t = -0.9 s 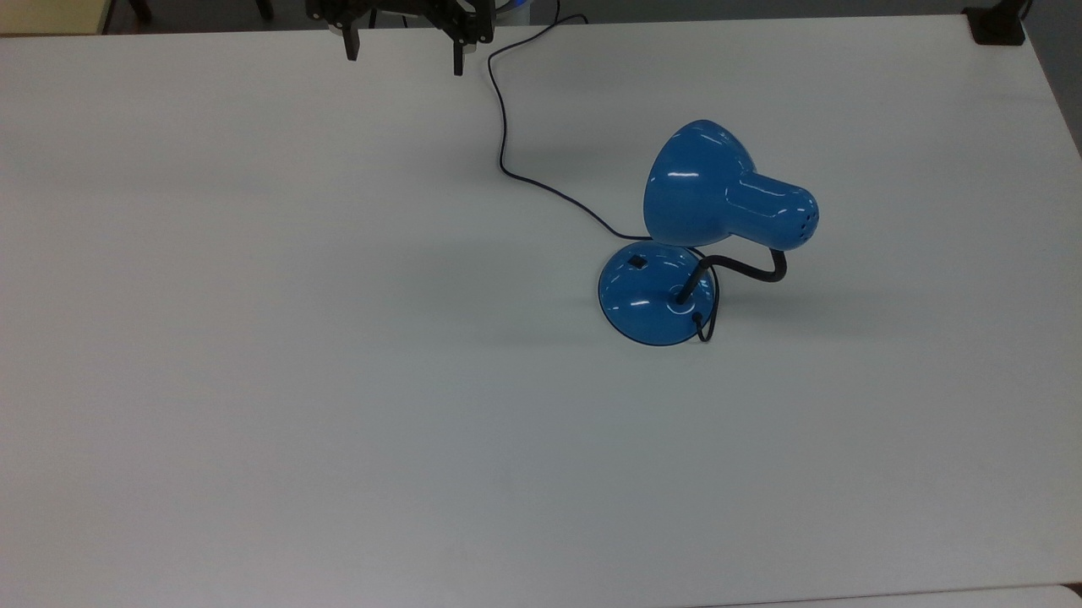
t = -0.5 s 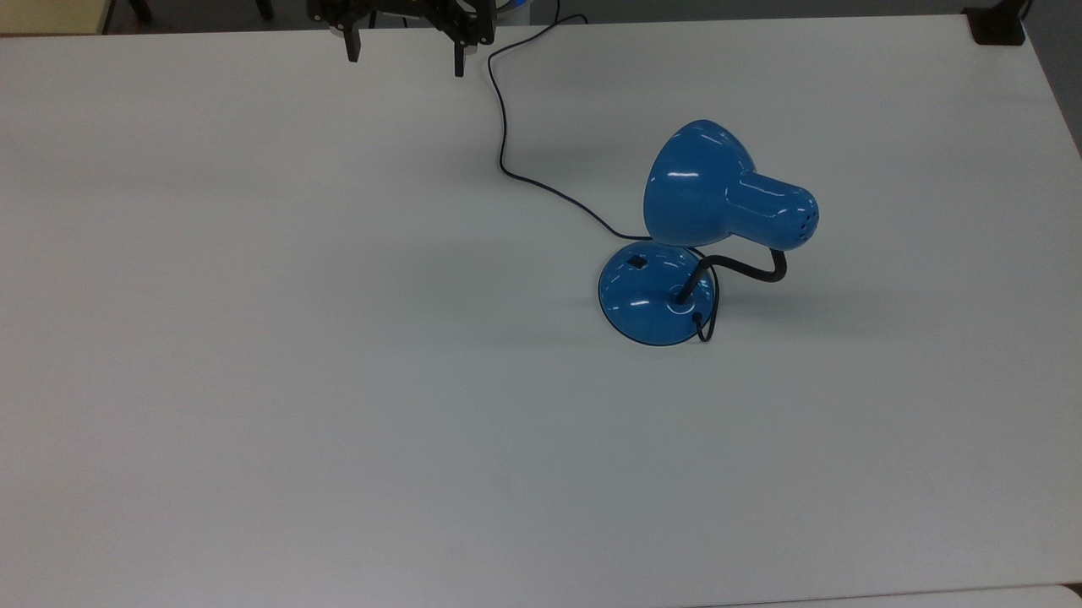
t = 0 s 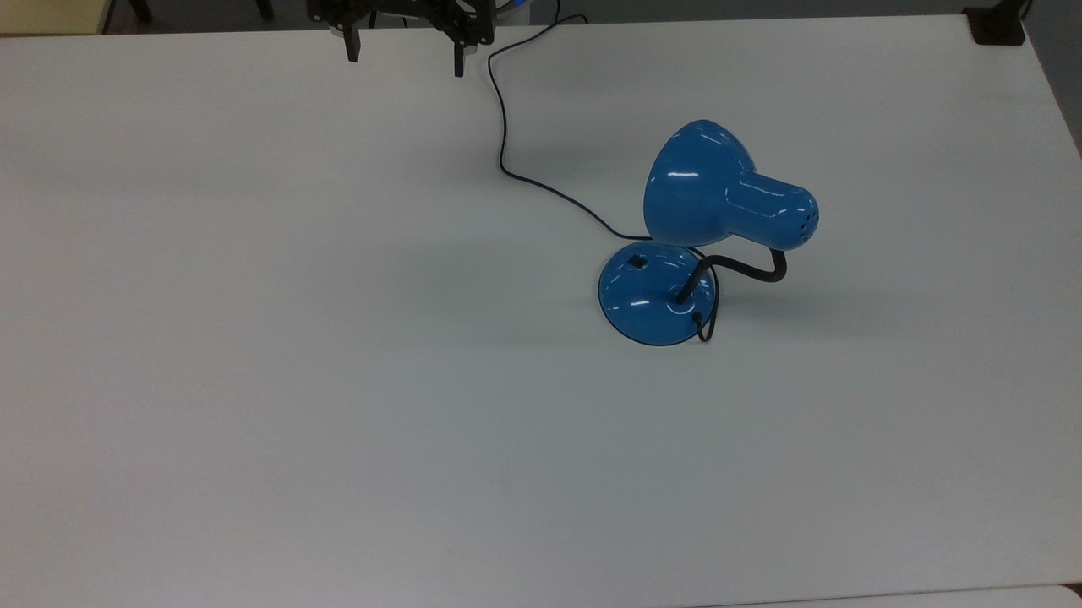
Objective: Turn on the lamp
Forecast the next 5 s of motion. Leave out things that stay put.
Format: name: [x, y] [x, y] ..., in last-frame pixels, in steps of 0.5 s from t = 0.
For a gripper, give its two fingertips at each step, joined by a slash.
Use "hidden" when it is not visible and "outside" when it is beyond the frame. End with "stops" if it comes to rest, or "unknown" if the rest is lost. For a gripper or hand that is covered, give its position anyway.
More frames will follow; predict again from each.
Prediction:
gripper: [358, 53]/[454, 71] [361, 56]/[451, 71] [401, 71]/[413, 73] [407, 73]/[408, 73] [442, 97]/[443, 97] [540, 165]/[541, 165] [600, 229]/[600, 228] [645, 259]/[646, 258] [655, 268]/[656, 268] stops

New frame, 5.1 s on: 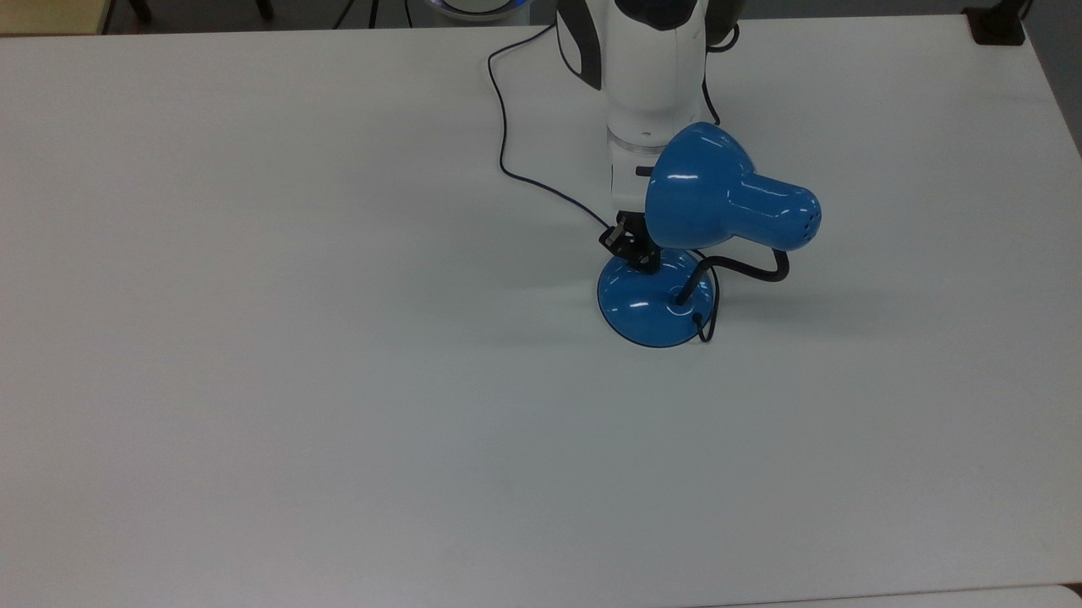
gripper: [651, 273]/[652, 272] [649, 274]/[650, 274] [646, 272]/[647, 272] [645, 271]/[646, 270] [641, 261]/[642, 261] [641, 261]/[641, 261] [641, 263]/[642, 263] [619, 248]/[620, 247] [540, 143]/[541, 143] [433, 72]/[451, 73] [364, 47]/[456, 57]

